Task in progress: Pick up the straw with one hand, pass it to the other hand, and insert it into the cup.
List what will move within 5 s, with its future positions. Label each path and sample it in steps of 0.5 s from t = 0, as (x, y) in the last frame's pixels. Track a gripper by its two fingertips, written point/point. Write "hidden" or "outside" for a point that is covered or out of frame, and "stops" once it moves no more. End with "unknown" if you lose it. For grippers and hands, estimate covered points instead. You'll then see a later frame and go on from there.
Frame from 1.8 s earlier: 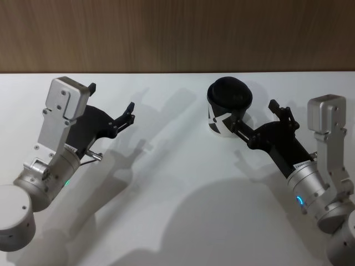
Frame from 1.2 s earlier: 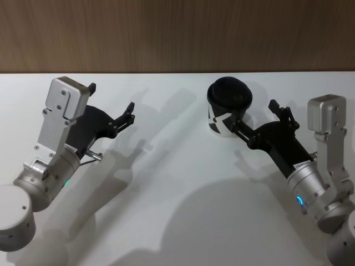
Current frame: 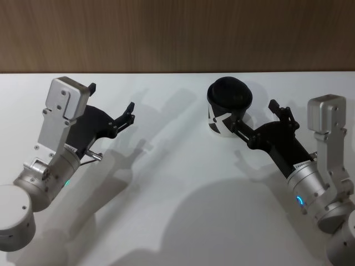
robot's right gripper: (235, 112)/(272, 102) (235, 112)/(272, 102) (246, 112)/(283, 103) (260, 122)/(297, 114) (265, 133)/(301, 126) (267, 145)/(303, 137) (268, 151)/(304, 142) (269, 153)/(305, 145) (268, 155)/(303, 146) (267, 156)/(302, 146) (266, 156)/(300, 147)

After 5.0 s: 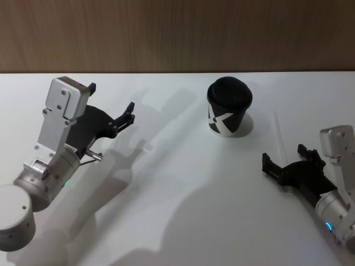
translucent white straw: (282, 151) (282, 151) (282, 151) (282, 151) (278, 149) (275, 147) (272, 145) (285, 129) (299, 106) (302, 83) (288, 77)
robot's right gripper: (266, 156)/(300, 147) (264, 155)/(298, 147) (263, 155)/(297, 147) (263, 156)/(296, 147) (267, 154)/(291, 148) (275, 153)/(284, 150) (280, 153)/(281, 152) (287, 142)/(289, 142) (306, 118)/(307, 118) (312, 95)/(313, 94) (301, 88)/(302, 87)

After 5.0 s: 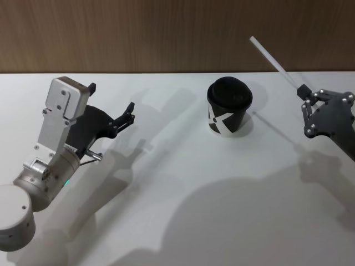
translucent white straw: (288, 77) (268, 79) (250, 81) (240, 81) (237, 81) stops
robot's left gripper: (94, 85)/(131, 104) (94, 85)/(131, 104) (94, 85)/(131, 104) (94, 85)/(131, 104) (94, 85)/(131, 104) (95, 85)/(132, 104) (109, 88)/(143, 109) (126, 86)/(156, 103) (143, 80)/(168, 94) (159, 78)/(180, 89) (177, 80)/(195, 90)
robot's right gripper: (301, 88)/(302, 87) (282, 89)/(283, 88) (265, 90)/(266, 89) (256, 91)/(257, 89) (254, 91)/(255, 89) stops

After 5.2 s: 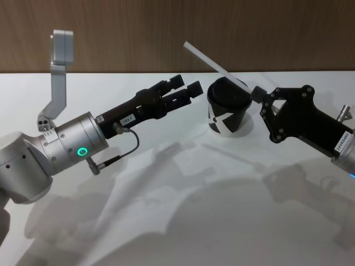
translucent white straw: (235, 81) (235, 81) (235, 81) (235, 81) (235, 81) (235, 81) (234, 81) (236, 78) (238, 61) (237, 52) (234, 48)
robot's left gripper: (182, 78)/(200, 86) (190, 68)/(207, 72) (199, 61)/(215, 63) (206, 57)/(221, 59) (211, 55)/(220, 56) (212, 57)/(214, 57) (212, 57)/(213, 57) (214, 55)/(215, 55) (220, 33)/(221, 33) (226, 23)/(227, 23) (228, 20)/(230, 21)
robot's right gripper: (253, 91)/(254, 89) (253, 91)/(254, 89) (253, 91)/(254, 89) (253, 91)/(254, 89) (253, 91)/(254, 89) (253, 91)/(254, 89) (247, 94)/(255, 83) (240, 103)/(260, 73) (237, 110)/(265, 67) stops

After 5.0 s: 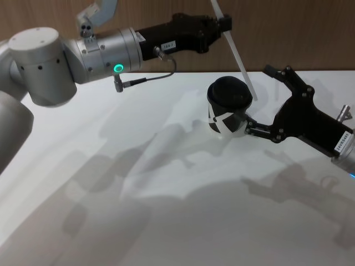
translucent white straw: (234, 48) (232, 44) (231, 43) (229, 45) (228, 54) (232, 62) (236, 74) (239, 87) stops
robot's left gripper: (228, 20)/(230, 21) (230, 15)/(231, 16) (231, 16)/(232, 17) (230, 18)/(231, 19) (228, 24)/(229, 25) (232, 33)/(233, 34) (234, 35)/(240, 40) (232, 32)/(248, 46) (227, 34)/(249, 55) (213, 35)/(237, 57) (207, 27)/(232, 50)
robot's right gripper: (237, 110)/(265, 67) (237, 110)/(265, 67) (237, 110)/(265, 67) (237, 110)/(265, 67) (237, 110)/(265, 67) (237, 110)/(265, 67) (237, 110)/(265, 67) (237, 110)/(265, 67) (243, 89)/(276, 49) (268, 40)/(310, 10) (291, 19)/(334, 0)

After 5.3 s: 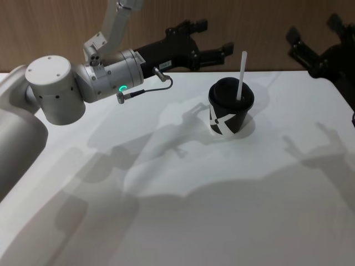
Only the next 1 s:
robot's left gripper: (207, 23)/(232, 46) (207, 22)/(232, 46) (211, 34)/(234, 58)
robot's right gripper: (292, 29)/(333, 15) (282, 51)/(319, 37) (273, 53)/(309, 39)

